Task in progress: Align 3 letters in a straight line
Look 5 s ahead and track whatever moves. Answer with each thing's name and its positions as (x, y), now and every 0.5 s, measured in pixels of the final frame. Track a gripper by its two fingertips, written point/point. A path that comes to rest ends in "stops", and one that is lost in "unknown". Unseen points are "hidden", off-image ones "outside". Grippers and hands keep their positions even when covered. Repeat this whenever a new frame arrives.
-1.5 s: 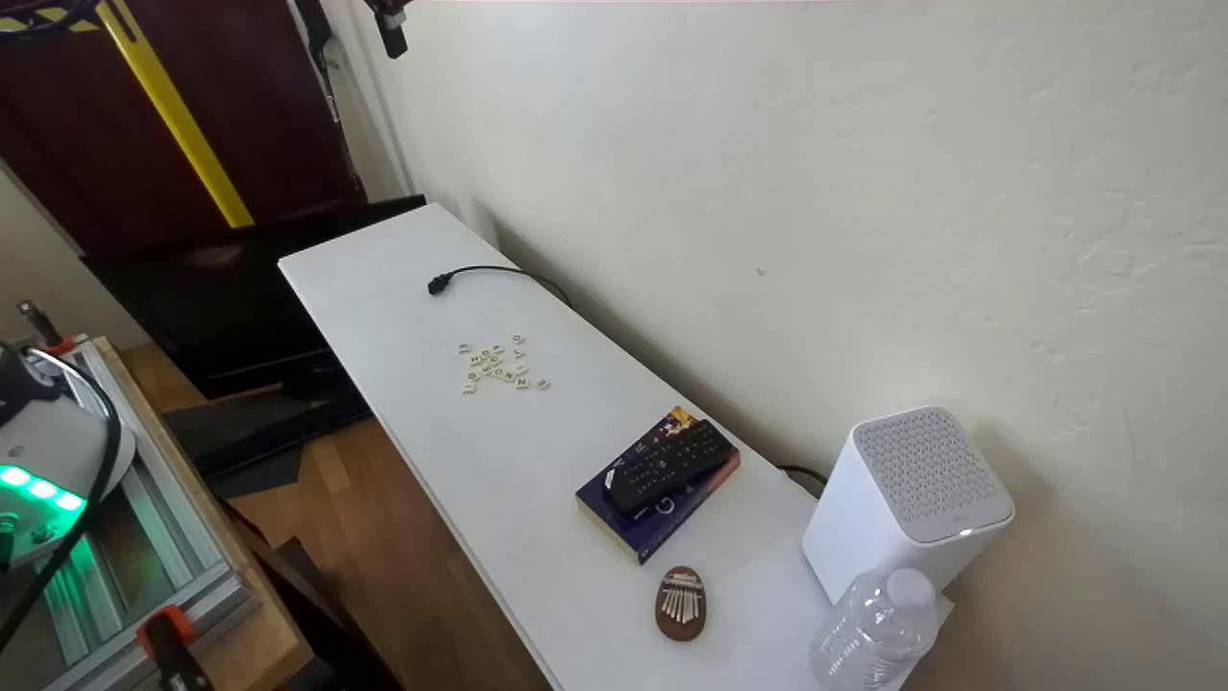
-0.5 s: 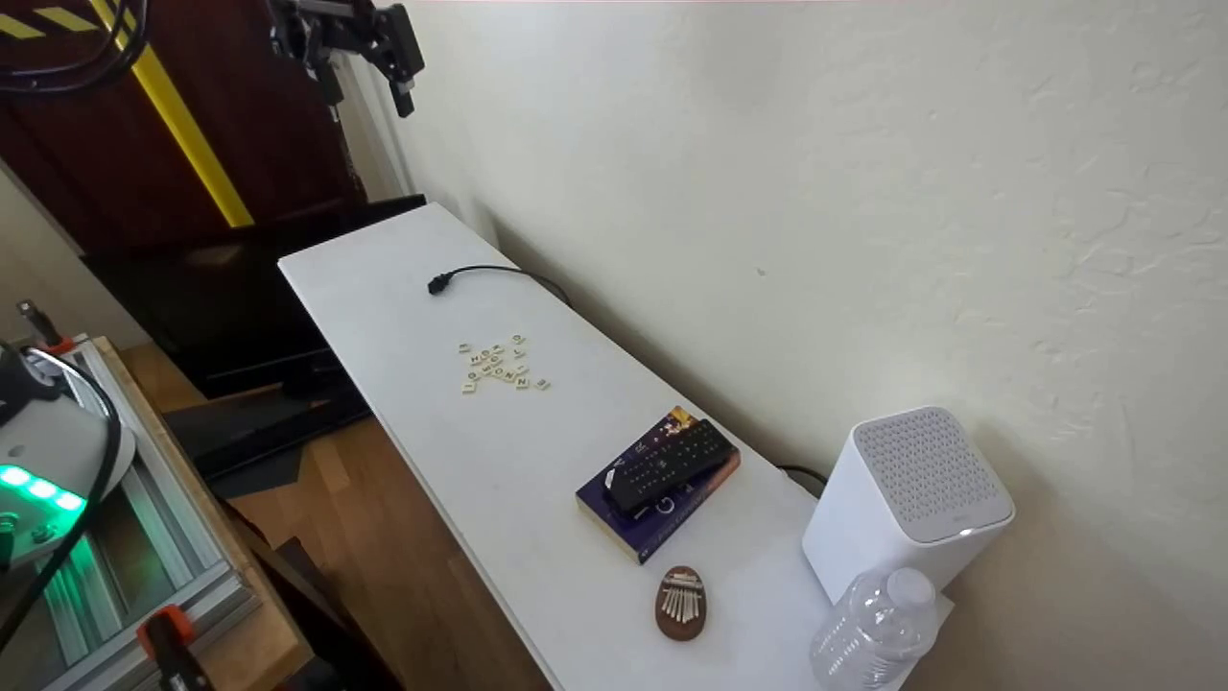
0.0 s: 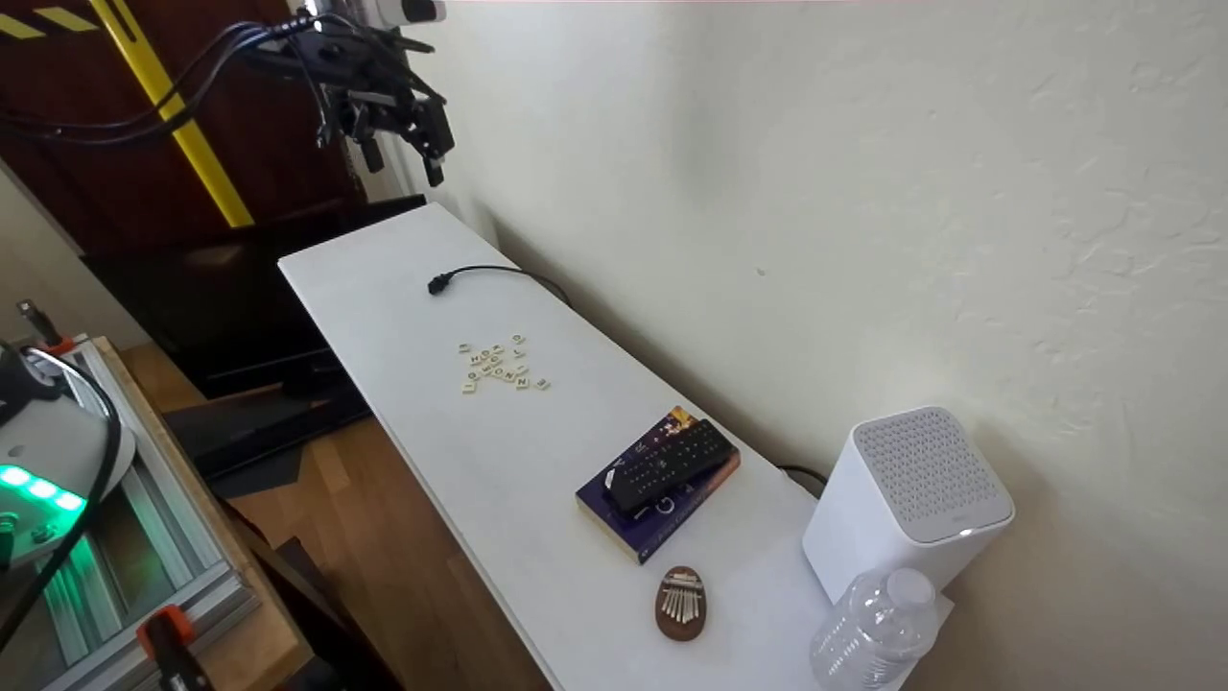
gripper: (437, 184)/(382, 171) (434, 204)/(379, 187) (446, 219)/(397, 200) (455, 257)/(413, 233) (458, 300)/(419, 273) (478, 326)/(442, 299) (484, 331)/(449, 304) (478, 337)/(447, 308) (478, 339)/(450, 310) (476, 339)/(463, 324) (473, 341)/(473, 341)

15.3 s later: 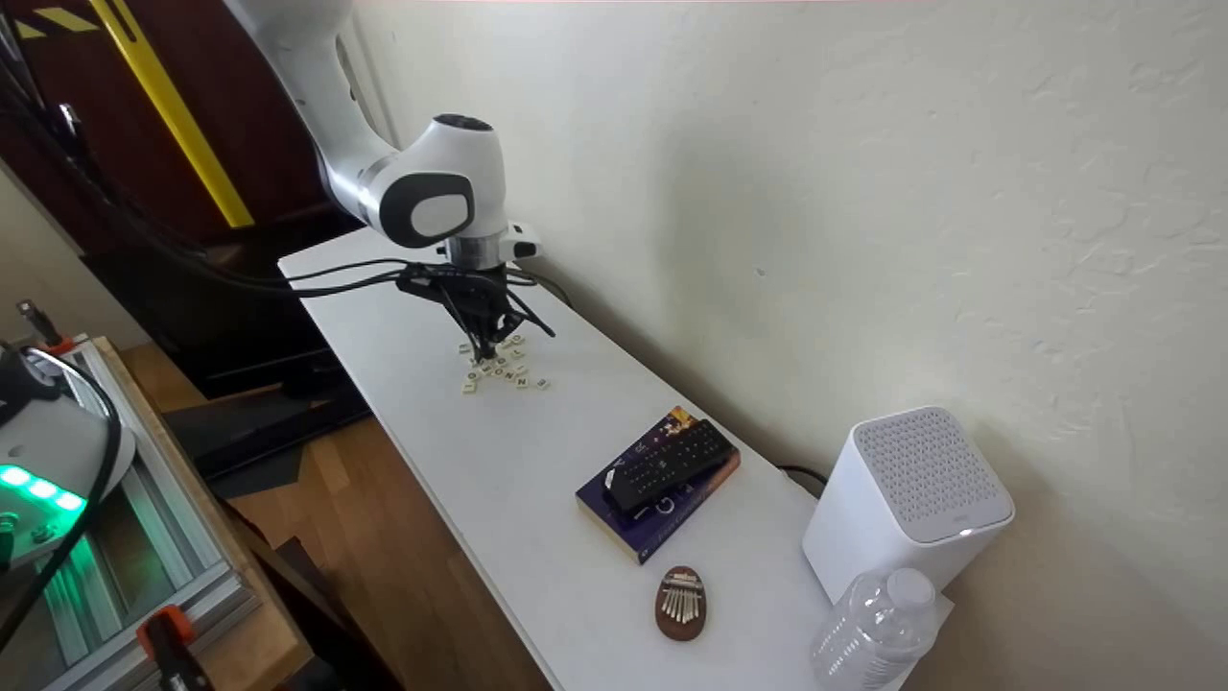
gripper: (489, 357)/(489, 357) (493, 358)/(492, 358) (491, 354)/(491, 354) (492, 343)/(492, 343) (497, 335)/(497, 335) (500, 339)/(500, 339) (510, 335)/(509, 335) (521, 335)/(520, 335) (517, 330)/(517, 330) (509, 332)/(508, 331) (514, 341)/(514, 341)

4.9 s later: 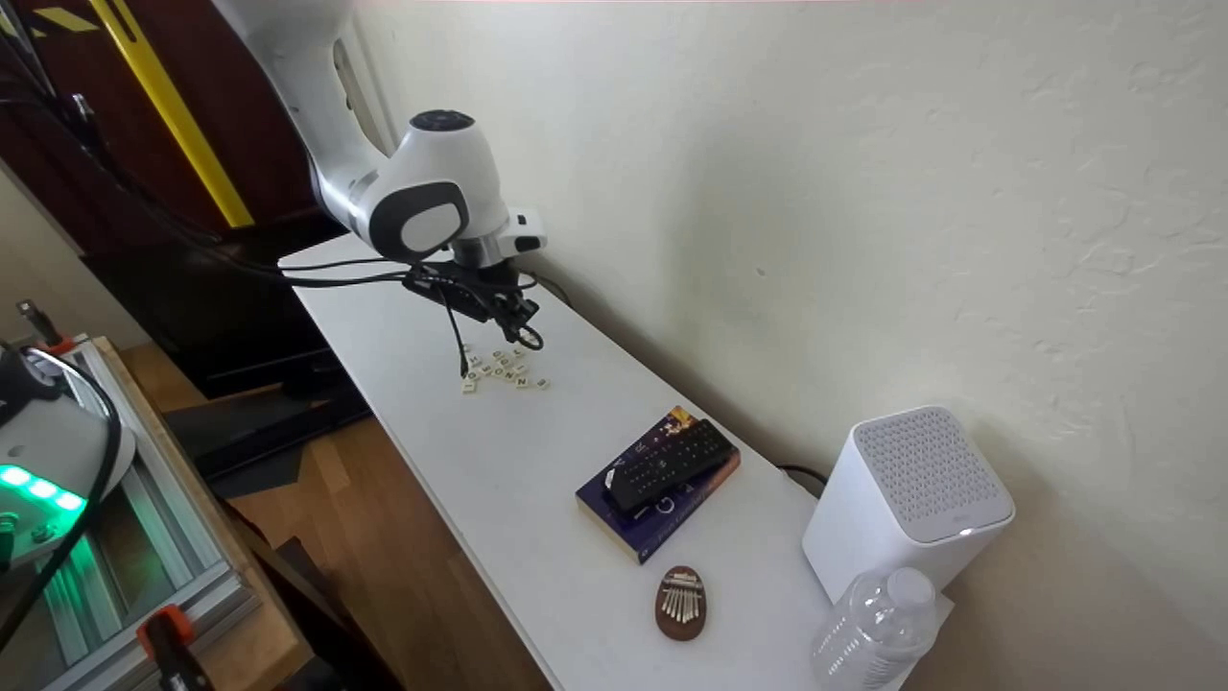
cream letter tile: (520, 355) (520, 357) (520, 362) (520, 366) (520, 371) (518, 377) stops
gripper: (513, 340)/(513, 340) (515, 350)/(514, 350) (519, 355)/(518, 355) (520, 359)/(519, 359) (520, 368)/(520, 368) (515, 380)/(515, 380) (510, 381)/(509, 381) (497, 358)/(496, 358) (473, 339)/(473, 339) (472, 355)/(471, 355) (477, 359)/(477, 359)

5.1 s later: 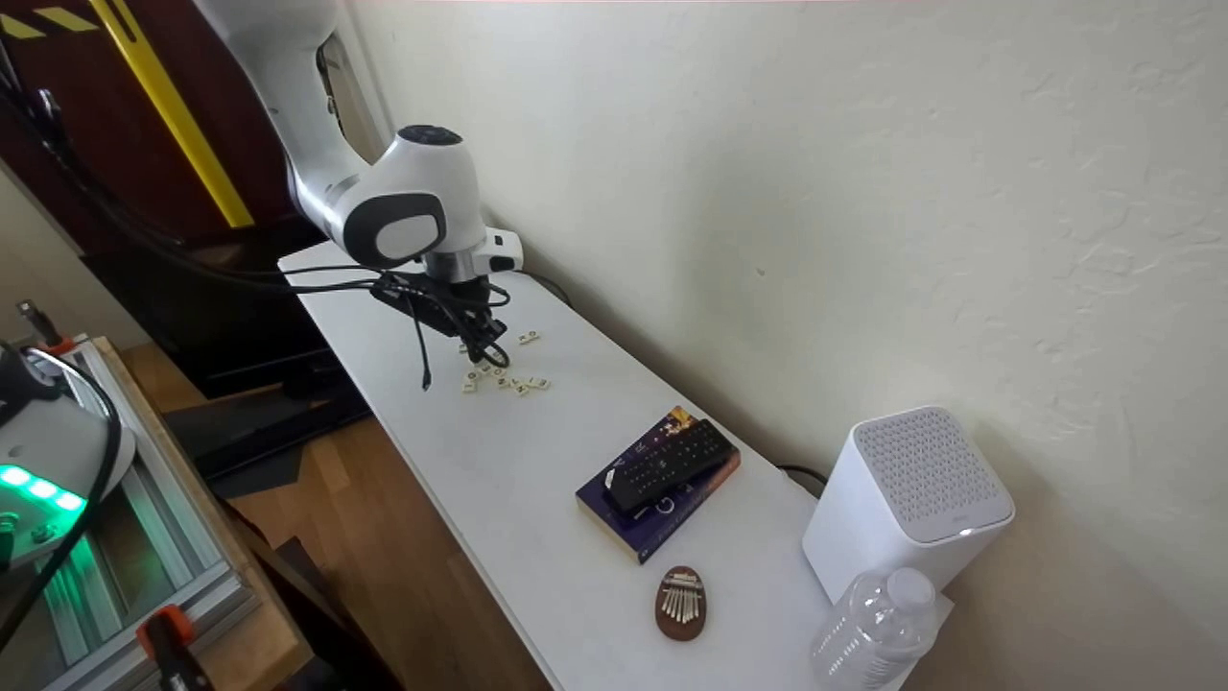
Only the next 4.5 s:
cream letter tile: (480, 365) (490, 375) (501, 386) stops
gripper: (477, 360)/(477, 360) (490, 371)/(490, 371) (501, 385)/(501, 385) (494, 360)/(494, 359) (474, 340)/(473, 340) (460, 331)/(459, 331) (458, 341)/(457, 341) (464, 346)/(463, 346) (472, 344)/(472, 344) (485, 348)/(484, 348)

